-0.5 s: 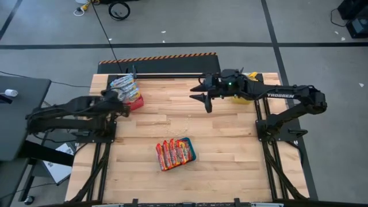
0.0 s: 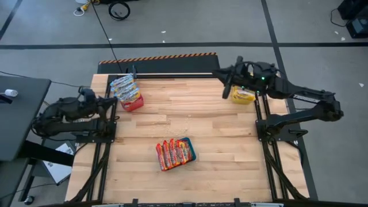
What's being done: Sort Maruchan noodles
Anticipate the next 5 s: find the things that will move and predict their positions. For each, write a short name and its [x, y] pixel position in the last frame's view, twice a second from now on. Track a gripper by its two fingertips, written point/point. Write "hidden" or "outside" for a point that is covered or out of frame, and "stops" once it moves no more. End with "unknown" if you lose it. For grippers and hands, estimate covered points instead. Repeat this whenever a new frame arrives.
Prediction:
robot's left gripper: [118, 99]/[118, 99] [128, 106]/[128, 106] [130, 113]/[130, 114] [137, 124]/[136, 124] [138, 122]/[138, 123] [139, 115]/[139, 116] [141, 124]/[140, 124] [136, 121]/[136, 122] [139, 120]/[139, 121] stops
robot's right gripper: [210, 73]/[211, 71] [208, 88]/[209, 86] [229, 100]/[228, 99] [238, 102]/[237, 101] [240, 111]/[239, 109] [238, 117]/[237, 115] [234, 121]/[233, 119] [233, 120]/[232, 118] [230, 113]/[230, 111] stops

